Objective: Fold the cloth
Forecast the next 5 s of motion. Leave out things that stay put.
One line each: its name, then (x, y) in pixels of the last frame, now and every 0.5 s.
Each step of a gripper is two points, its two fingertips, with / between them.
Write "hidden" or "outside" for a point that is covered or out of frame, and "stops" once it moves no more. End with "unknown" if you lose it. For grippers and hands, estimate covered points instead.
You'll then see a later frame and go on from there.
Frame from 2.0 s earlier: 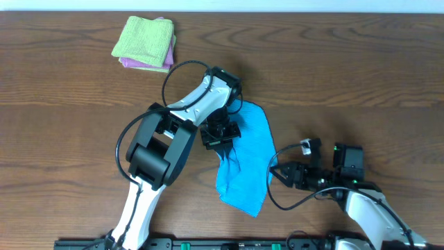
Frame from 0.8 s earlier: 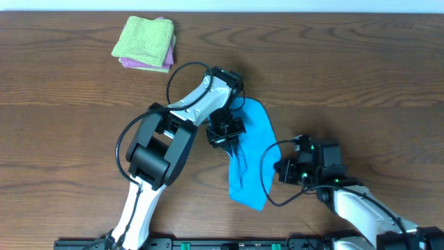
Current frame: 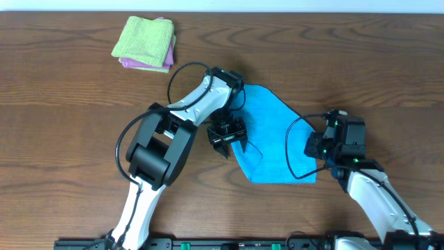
robot's left gripper: (229, 158)/(243, 153) (243, 163)/(257, 157) (247, 158)/(264, 151) (253, 158)/(254, 158) (230, 161)/(230, 161) (213, 171)/(229, 170) (218, 172)/(223, 172) (214, 174)/(217, 174) (215, 168)/(232, 168) (215, 164)/(233, 164) (213, 168)/(232, 168)
robot's right gripper: (312, 137)/(312, 137) (313, 138)/(313, 138) (313, 138)/(313, 138) (313, 138)/(313, 138) (313, 138)/(313, 138) (310, 137)/(317, 139) (301, 142)/(320, 147) (297, 157)/(314, 161) (300, 170)/(321, 176) (297, 173)/(316, 182) (296, 172)/(308, 179)

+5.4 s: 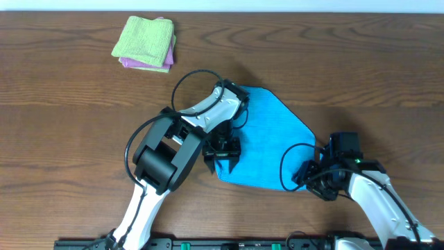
blue cloth: (264, 143) (264, 143) (264, 143) (266, 141) (272, 119) (282, 90) (288, 95) (292, 98) stops
robot's left gripper: (214, 174)/(229, 174) (216, 177)/(228, 178) (221, 176)/(222, 176) (221, 175)/(222, 175) (227, 131)/(227, 131) (226, 77)/(227, 76) (215, 62)/(216, 62) (211, 76)/(212, 76) (235, 94)/(247, 93) (230, 131)/(241, 134) (210, 116)/(226, 120)
robot's right gripper: (293, 179)/(308, 188) (293, 180)/(307, 189) (296, 182)/(305, 188) (303, 186)/(303, 186) (316, 128)/(316, 128) (330, 72)/(330, 72) (332, 59)/(332, 59) (327, 98)/(327, 98) (328, 96)/(328, 96) (329, 94)/(330, 94) (331, 93)/(332, 94)

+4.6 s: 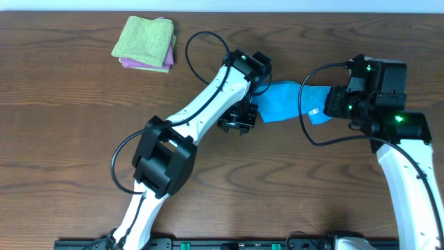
blue cloth: (292, 101) (292, 101) (292, 101) (292, 101) (292, 101) (292, 101) (294, 101) (293, 98) (286, 84) (279, 80) (271, 93)
robot's left gripper: (229, 131)/(240, 133) (208, 123)/(224, 126) (231, 112)/(261, 111) (255, 121)/(277, 108) (260, 121)/(280, 108) (263, 115)/(281, 104) (273, 115)/(273, 115) (272, 109)/(273, 108) (243, 64)/(243, 64) (227, 41)/(227, 40) (228, 56)/(229, 56)
robot's right gripper: (330, 94)/(330, 94) (331, 93)/(332, 94) (331, 93)/(333, 94) (334, 93)/(336, 93) (334, 93)/(337, 93) (334, 92)/(337, 93) (334, 91)/(337, 91) (334, 90)/(337, 91) (328, 74)/(329, 74) (327, 52)/(327, 52) (315, 81)/(315, 81)

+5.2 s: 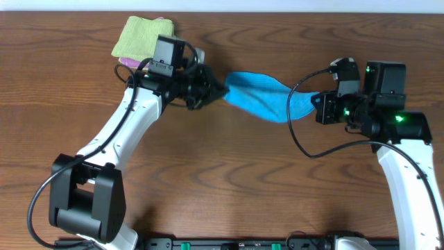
blue cloth: (268, 97) (258, 109) (250, 128) (250, 154) (250, 173) (250, 174) (250, 174) (249, 172) (251, 162) (255, 147) (254, 141)
robot's left gripper: (227, 91)/(228, 91) (205, 72)/(205, 72) (204, 105)/(205, 104) (212, 157)/(212, 157) (195, 169)/(222, 158) (203, 138)/(226, 135) (220, 154)/(239, 151) (212, 149)/(231, 147) (217, 137)/(232, 134) (214, 115)/(230, 110) (213, 111)/(229, 105)
robot's right gripper: (312, 99)/(312, 99) (315, 57)/(316, 57) (283, 135)/(283, 135) (294, 177)/(294, 177) (282, 181)/(310, 178) (278, 167)/(301, 162) (292, 175)/(295, 175) (290, 166)/(291, 166) (287, 151)/(288, 151) (305, 128)/(305, 128) (301, 137)/(301, 137)

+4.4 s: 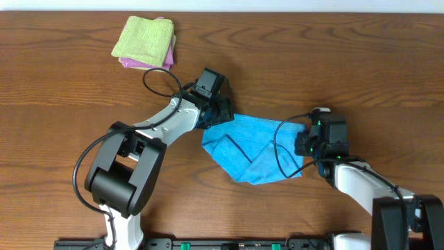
blue cloth: (255, 147) (254, 142) (254, 137) (256, 130) (265, 123) (271, 120) (272, 120) (273, 120) (276, 120) (277, 128) (280, 138)
robot's left gripper: (214, 118)/(231, 113) (213, 110)/(230, 104) (213, 111)/(229, 105) (210, 103)/(226, 96) (208, 100)/(231, 89) (214, 105)/(238, 95) (230, 123)/(255, 111) (232, 127)/(255, 113) stops
robot's right gripper: (302, 133)/(303, 133) (304, 132)/(304, 132) (286, 133)/(286, 133) (290, 115)/(290, 115) (286, 105)/(307, 109) (286, 109)/(315, 115) (284, 122)/(309, 121) (294, 122)/(303, 120) (304, 124)/(304, 124) (298, 159)/(298, 159) (287, 169)/(317, 167)

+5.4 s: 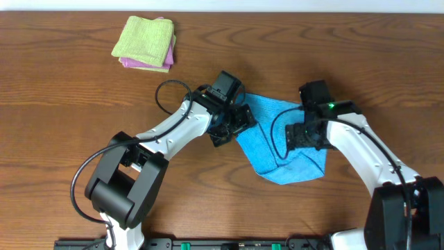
blue cloth: (282, 139) (283, 139) (283, 139) (283, 139) (283, 139) (283, 139) (283, 139) (281, 142) (275, 148) (272, 152) (273, 151)
robot's left gripper: (231, 139)/(256, 126) (240, 139)/(267, 134) (240, 138)/(255, 137) (231, 138)/(248, 138) (238, 136)/(239, 136) (237, 144)/(238, 144) (231, 137)/(242, 138) (236, 137)/(251, 140) (230, 158)/(231, 159) (235, 156)/(235, 156) (232, 160)/(233, 160)
robot's right gripper: (293, 141)/(326, 140) (298, 120)/(317, 121) (299, 126)/(311, 128) (297, 126)/(308, 128) (297, 126)/(308, 128) (297, 126)/(308, 128) (297, 124)/(308, 126) (297, 124)/(308, 126) (297, 123)/(308, 125) (293, 127)/(293, 127) (281, 127)/(281, 127)

